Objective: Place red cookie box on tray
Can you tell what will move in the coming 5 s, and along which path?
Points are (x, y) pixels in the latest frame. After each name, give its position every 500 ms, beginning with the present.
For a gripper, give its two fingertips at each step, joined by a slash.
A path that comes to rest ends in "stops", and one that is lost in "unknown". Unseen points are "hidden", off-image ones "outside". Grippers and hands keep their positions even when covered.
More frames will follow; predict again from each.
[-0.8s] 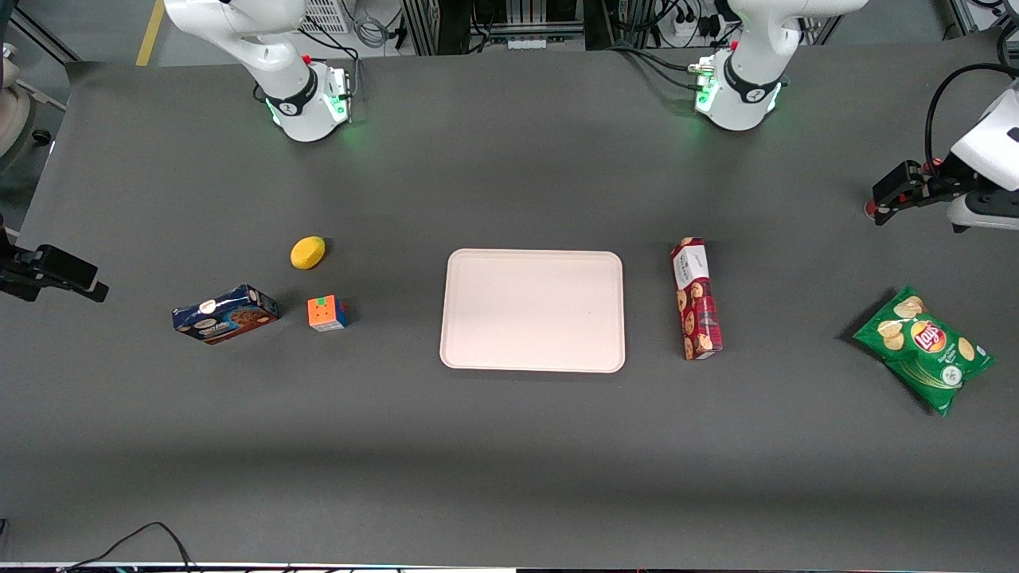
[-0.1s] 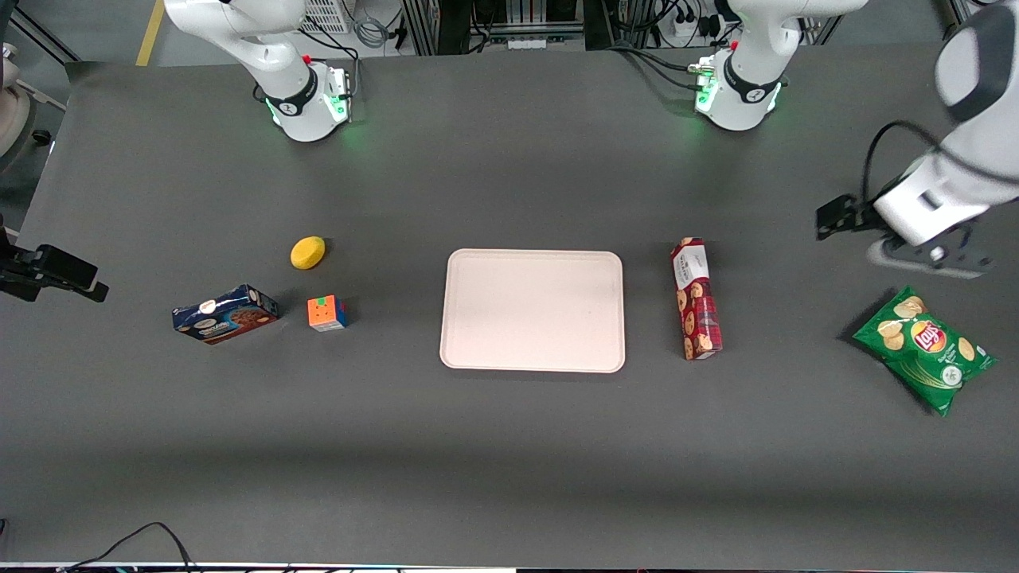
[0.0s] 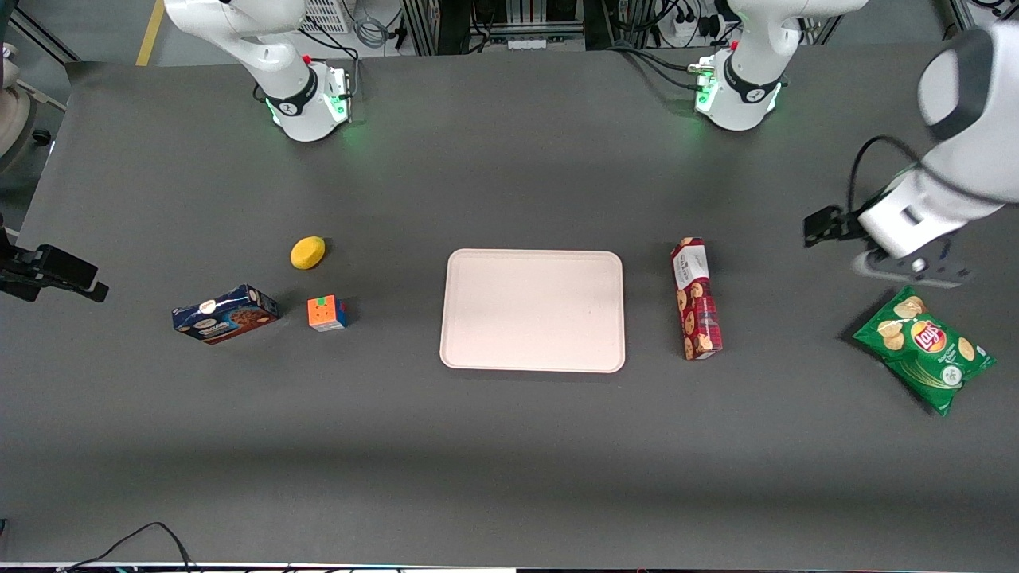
red cookie box: (696, 298) (696, 298) (696, 298) (698, 300) (700, 302) (680, 298) (644, 289) (610, 283) (601, 290) stops
gripper: (808, 242)/(865, 250) (733, 273)/(780, 277) (702, 286)/(745, 287) (686, 294)/(726, 294) (695, 298)/(705, 298) (701, 297)/(705, 297) (638, 277)/(642, 277) (605, 283)/(608, 283) (598, 289)/(601, 289) (597, 291)/(602, 291) (595, 308)/(632, 308)

